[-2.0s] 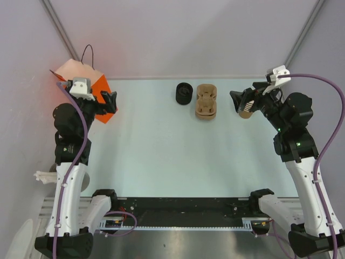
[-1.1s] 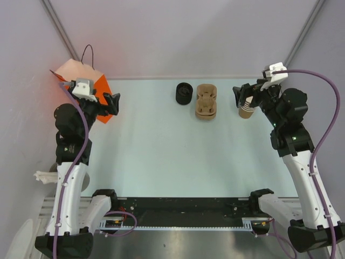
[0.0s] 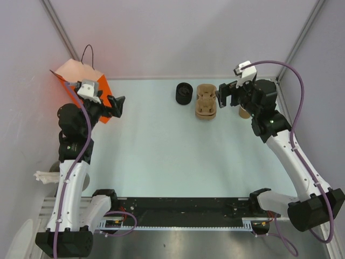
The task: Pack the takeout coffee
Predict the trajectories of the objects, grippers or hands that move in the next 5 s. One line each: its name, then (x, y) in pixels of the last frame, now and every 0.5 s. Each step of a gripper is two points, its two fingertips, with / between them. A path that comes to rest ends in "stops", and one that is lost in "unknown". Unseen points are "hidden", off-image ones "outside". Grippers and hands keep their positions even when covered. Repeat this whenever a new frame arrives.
robot's left gripper: (103, 91)/(123, 96) (105, 91)/(125, 97) (102, 90)/(122, 94) (93, 79)/(115, 85) (91, 83)/(112, 88) (97, 90)/(117, 96) (103, 97)/(122, 105) (105, 102)/(124, 109) stops
robot's right gripper: (216, 92)/(236, 83) (212, 93)/(231, 87) (232, 92)/(253, 88) (213, 102)/(230, 91) (208, 105)/(221, 93) (210, 98)/(222, 85) (204, 101)/(212, 88) (204, 105)/(211, 94) (206, 102)/(209, 96) (207, 99)/(208, 98) (208, 96)/(208, 95)

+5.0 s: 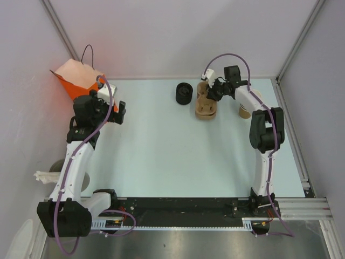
brown pulp cup carrier: (206, 98) (209, 99) (214, 126) (217, 144) (217, 146) (218, 147) (218, 147) (218, 147) (218, 147) (219, 144) (218, 138)
robot's right gripper: (208, 97)/(208, 96) (210, 91)/(211, 90) (214, 118)/(215, 117) (217, 141)/(218, 140) (217, 148)/(221, 143) (218, 151)/(224, 137) (218, 150)/(223, 134) (218, 152)/(223, 138) (218, 150)/(222, 140) (220, 145)/(220, 142) (218, 134)/(219, 131)

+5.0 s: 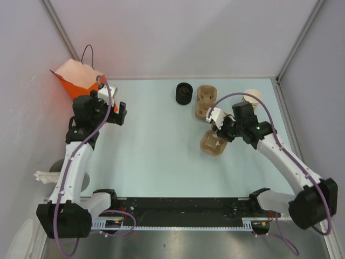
orange paper bag: (87, 90) (87, 90) (87, 90) (88, 90) (95, 92) (111, 100) (150, 120) (151, 129) stops
brown pulp cup carrier: (218, 138) (217, 138) (217, 140) (217, 141) (217, 140) (219, 136) (227, 126) (231, 122) (232, 121) (231, 122) (229, 124)
robot's left gripper: (108, 103)/(126, 111) (89, 80)/(110, 88) (86, 77)/(107, 84) (93, 81)/(103, 84) (101, 82)/(101, 82) (119, 85)/(119, 85) (156, 116)/(156, 116) (156, 134)/(157, 139) (141, 104)/(153, 124) (105, 81)/(128, 93) (114, 97)/(126, 103)
robot's right gripper: (218, 134)/(219, 131) (218, 133)/(219, 130) (216, 135)/(218, 132) (216, 137)/(218, 134) (216, 137)/(218, 134) (217, 134)/(219, 131) (226, 125)/(229, 122) (231, 121)/(234, 119) (232, 121)/(236, 118) (230, 122)/(233, 119) (229, 124)/(232, 121)

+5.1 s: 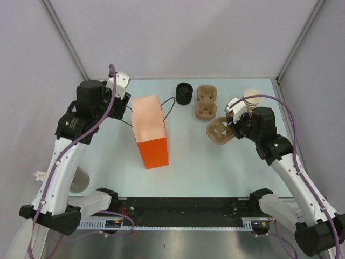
orange paper bag: (151, 131) (148, 131) (151, 126) (162, 128) (163, 128) (165, 132) (169, 136) (170, 134) (167, 132) (167, 130) (167, 129)
brown pulp cup carrier: (229, 124) (229, 125) (229, 124) (233, 115) (223, 93) (202, 96) (195, 103) (185, 112) (181, 116) stops
robot's left gripper: (115, 99)/(126, 105) (121, 104)/(121, 104) (131, 95)/(131, 95) (150, 105)/(150, 105) (153, 106)/(153, 106) (159, 100)/(159, 100) (163, 103)/(163, 103) (169, 99)/(169, 99) (169, 95)/(169, 95) (165, 93)/(165, 93) (164, 93)/(164, 93)
robot's right gripper: (229, 124)/(231, 121) (228, 125)/(231, 122) (229, 124)/(232, 121) (234, 117)/(237, 114) (225, 94)/(229, 91) (202, 94)/(205, 89) (195, 105)/(197, 101) (183, 113)/(184, 110) (178, 117)/(179, 114) (182, 120)/(183, 117) (181, 122)/(182, 120)

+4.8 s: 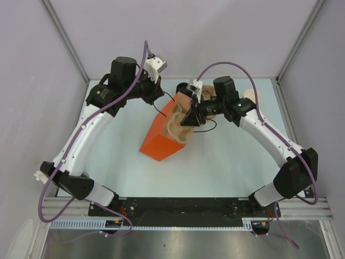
brown pulp cup carrier: (181, 120) (181, 116) (176, 120) (171, 121) (169, 122) (167, 123) (166, 124) (165, 127) (162, 132) stops
robot's left gripper: (164, 93)/(164, 93) (162, 93)/(162, 93) (156, 91)/(156, 91) (151, 91)/(151, 91) (144, 93)/(144, 93) (138, 95)/(138, 95) stops
robot's right gripper: (181, 124)/(182, 121) (180, 117)/(181, 115) (177, 122)/(178, 119) (171, 122)/(172, 119) (169, 128)/(170, 125) (168, 130)/(170, 127) (167, 131)/(169, 128) (166, 134)/(169, 126) (160, 128)/(165, 112) (170, 110)/(177, 86) (188, 125)/(193, 104)

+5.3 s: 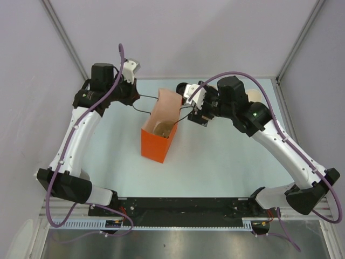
orange paper bag: (161, 127) (160, 126) (157, 114) (159, 128) (162, 142) (163, 141) (164, 140) (165, 138) (165, 135) (170, 131) (186, 144)
brown pulp cup carrier: (162, 134) (161, 134) (157, 123) (157, 129) (158, 136) (158, 135) (159, 135) (160, 134) (160, 133) (167, 137) (194, 160)
robot's left gripper: (139, 96)/(139, 96) (140, 93)/(140, 93) (138, 74)/(138, 74) (139, 74)/(139, 74) (151, 110)/(152, 111) (164, 122)/(165, 130) (173, 138)/(173, 150) (179, 143)/(180, 151) (180, 138)/(180, 138) (167, 114)/(167, 114) (158, 111)/(158, 111)
robot's right gripper: (190, 116)/(196, 96) (188, 110)/(188, 109) (182, 107)/(182, 107) (188, 150)/(188, 150) (190, 164)/(190, 164) (190, 159)/(190, 159) (190, 156)/(190, 156) (191, 155)/(191, 155) (192, 151)/(192, 151) (195, 126)/(195, 126) (191, 104)/(191, 104)

